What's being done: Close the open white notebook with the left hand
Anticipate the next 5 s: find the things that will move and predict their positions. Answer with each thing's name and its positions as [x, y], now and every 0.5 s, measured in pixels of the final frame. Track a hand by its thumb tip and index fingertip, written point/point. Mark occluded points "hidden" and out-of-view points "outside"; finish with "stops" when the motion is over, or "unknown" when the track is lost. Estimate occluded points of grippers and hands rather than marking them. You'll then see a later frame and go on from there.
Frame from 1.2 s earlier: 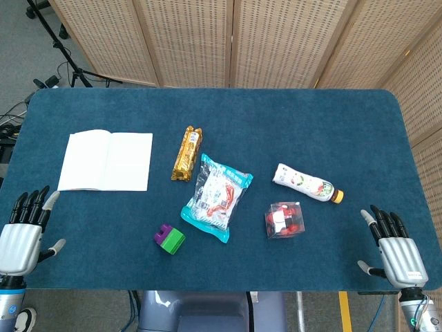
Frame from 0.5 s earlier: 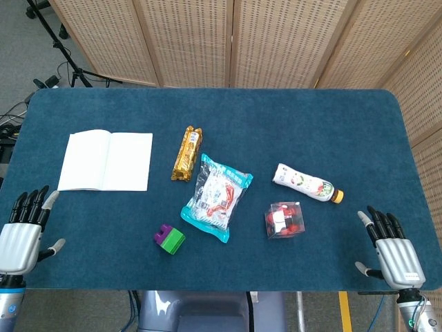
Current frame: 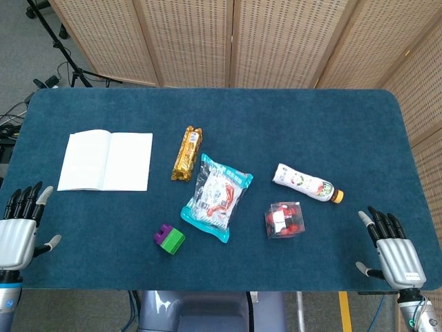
white notebook: [106, 160] [106, 160] [106, 160] [106, 160] [106, 160] [106, 160] [106, 160] [106, 160] [106, 160] [108, 156] [113, 150]
left robot hand: [59, 237]/[52, 187] [58, 223]/[57, 175] [68, 210]/[73, 165] [75, 202]/[83, 158] [77, 199]/[86, 156] [80, 197]/[88, 155] [82, 194]/[89, 153] [84, 194]/[91, 154] [83, 193]/[90, 152] [85, 185]/[92, 150] [90, 177]/[97, 143]

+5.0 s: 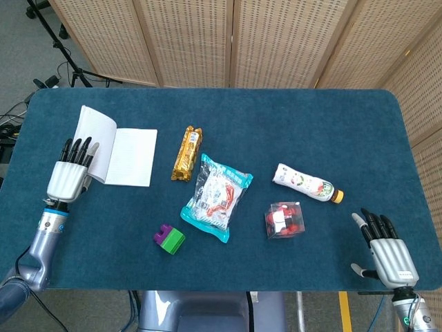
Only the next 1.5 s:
white notebook: [113, 150] [130, 154] stops
left robot hand: [90, 177]/[97, 143] [96, 172]/[97, 138] [90, 193]/[90, 156] [73, 233]/[73, 191]

